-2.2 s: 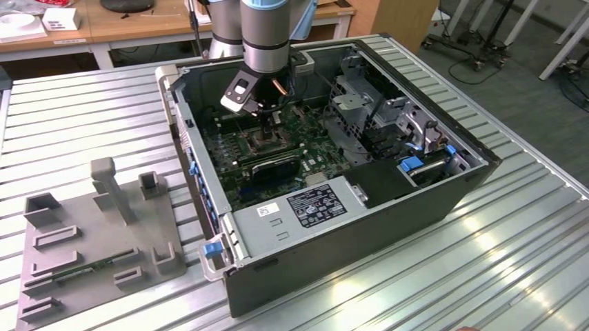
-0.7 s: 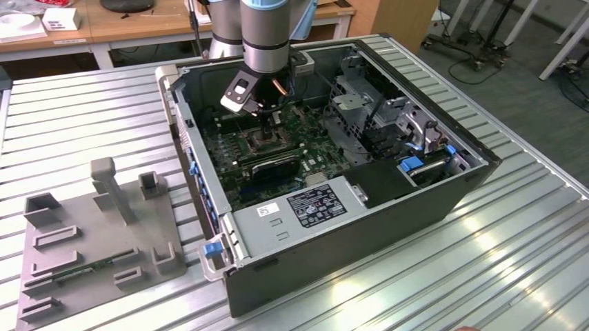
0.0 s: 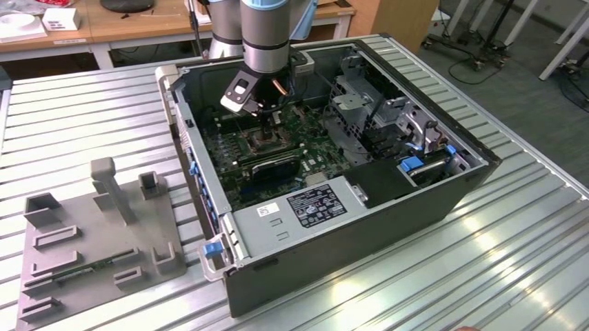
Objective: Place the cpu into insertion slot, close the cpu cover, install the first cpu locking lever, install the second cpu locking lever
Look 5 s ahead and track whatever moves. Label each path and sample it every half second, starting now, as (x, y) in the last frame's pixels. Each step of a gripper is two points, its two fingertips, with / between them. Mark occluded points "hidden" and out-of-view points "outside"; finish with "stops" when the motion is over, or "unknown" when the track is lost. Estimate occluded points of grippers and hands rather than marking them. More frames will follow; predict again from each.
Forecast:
gripper: (268, 140)/(268, 140) (268, 140)/(268, 140) (268, 140)/(268, 140) (268, 140)/(268, 140) (268, 140)/(268, 140) (268, 138)/(268, 138) (268, 134)/(268, 134) (268, 131)/(268, 131) (269, 131)/(268, 131) (269, 131)/(269, 130) (269, 126)/(269, 126)

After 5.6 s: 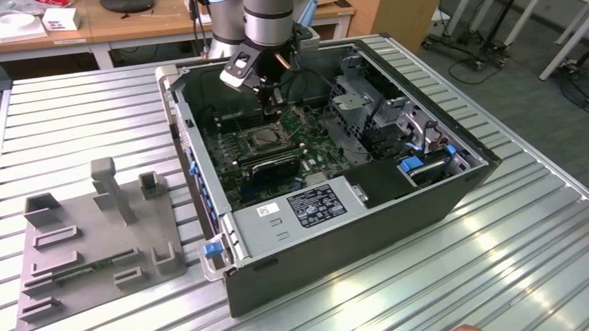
gripper: (270, 124)/(269, 123) (270, 123)/(270, 122) (270, 123)/(270, 122) (270, 121)/(270, 121) (270, 119)/(270, 119) (270, 116)/(270, 116) (270, 115)/(270, 115) (270, 115)/(270, 114) stops

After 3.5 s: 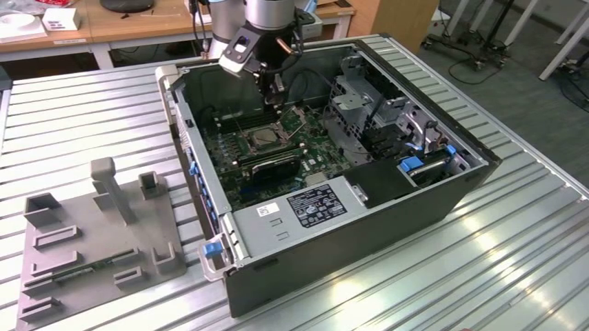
gripper: (270, 115)/(270, 114) (270, 113)/(270, 113) (270, 112)/(270, 112) (270, 110)/(270, 110) (270, 110)/(270, 110) (271, 110)/(271, 110) (275, 109)/(275, 109) (280, 107)/(280, 107) (287, 106)/(287, 106) (292, 105)/(292, 104) (297, 103)/(297, 103)

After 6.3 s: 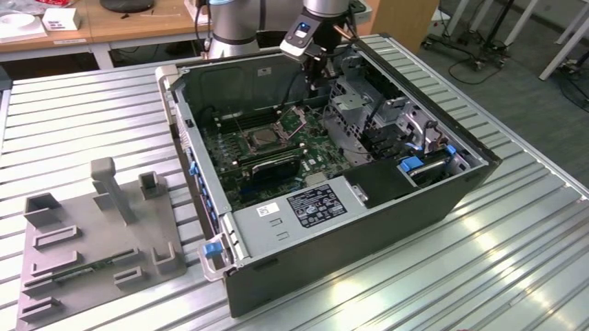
gripper: (312, 100)/(312, 100) (314, 99)/(314, 99) (313, 101)/(313, 101) (313, 104)/(313, 104) (312, 107)/(312, 107) (312, 111)/(312, 110) (311, 114)/(311, 113) (311, 116)/(311, 116) (311, 116)/(311, 116) (308, 116)/(308, 116) (303, 117)/(303, 116)

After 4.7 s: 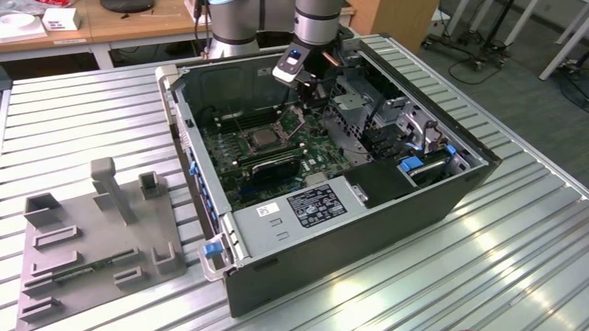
metal CPU cover frame: (291, 121) (287, 121) (283, 122) (278, 127) (272, 131) (267, 136) stops
gripper: (306, 116)/(306, 116) (300, 117)/(300, 117) (293, 118)/(293, 118) (285, 119)/(285, 119) (278, 121)/(278, 120) (277, 121)/(277, 121) stops

